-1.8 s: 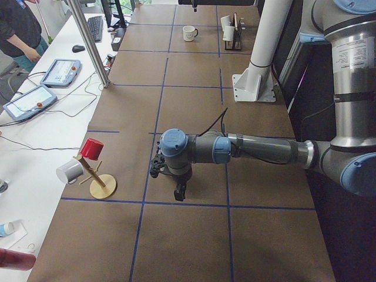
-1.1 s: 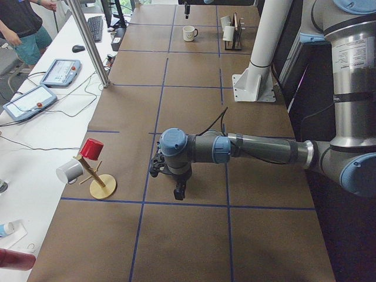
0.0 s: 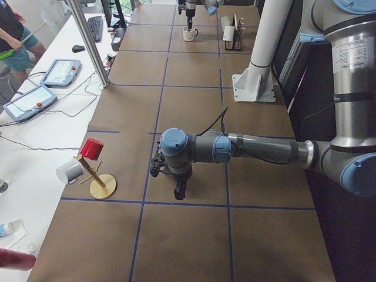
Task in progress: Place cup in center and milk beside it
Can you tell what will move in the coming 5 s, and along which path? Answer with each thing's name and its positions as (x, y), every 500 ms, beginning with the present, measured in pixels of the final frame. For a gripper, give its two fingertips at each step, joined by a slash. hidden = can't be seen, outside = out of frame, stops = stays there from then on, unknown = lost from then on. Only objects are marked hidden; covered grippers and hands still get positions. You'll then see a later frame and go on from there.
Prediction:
white mug with dark handle: (190, 33) (187, 35) (182, 41) (173, 59) (170, 68) (171, 72) (173, 76) stops
robot's left gripper: (183, 197)/(188, 177) (183, 197)/(188, 177) (182, 196)/(187, 176) (182, 195)/(187, 175) (182, 195)/(187, 175) (182, 195)/(187, 175) (182, 195)/(187, 175) (179, 193)/(185, 173) (168, 185)/(175, 166) (161, 180)/(169, 162) (157, 173)/(165, 155)
robot's right gripper: (190, 34)/(189, 30) (188, 34)/(188, 34) (179, 38)/(179, 38) (171, 59)/(171, 58) (174, 71)/(174, 71) (175, 75)/(175, 74) (171, 71)/(173, 66) (168, 41)/(170, 34) (174, 18)/(174, 13) (188, 5)/(186, 1) (200, 4)/outside

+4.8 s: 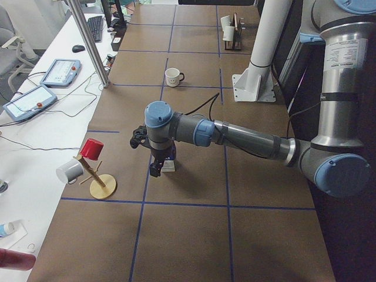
blue and white milk carton: (167, 156) (167, 156) (167, 156) (167, 156) (167, 156) (166, 154) (161, 143) (164, 119) (168, 91) (171, 78) (172, 80)
robot's left gripper: (158, 175)/(167, 157) (154, 162)/(160, 144) (161, 148)/(164, 132) (165, 149)/(168, 134) (167, 155)/(171, 140) (166, 157)/(169, 144) (160, 140)/(162, 134) (158, 104)/(160, 99) (169, 80)/(169, 75) (171, 76)/(171, 72) (172, 78)/(172, 74)

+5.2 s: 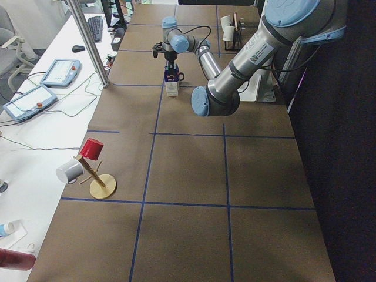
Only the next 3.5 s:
robot's left gripper: (172, 79)/(173, 71) (168, 71)/(171, 62) (153, 88)/(160, 77) (149, 139)/(158, 125) (168, 185)/(174, 166) (180, 200)/(182, 180) stops

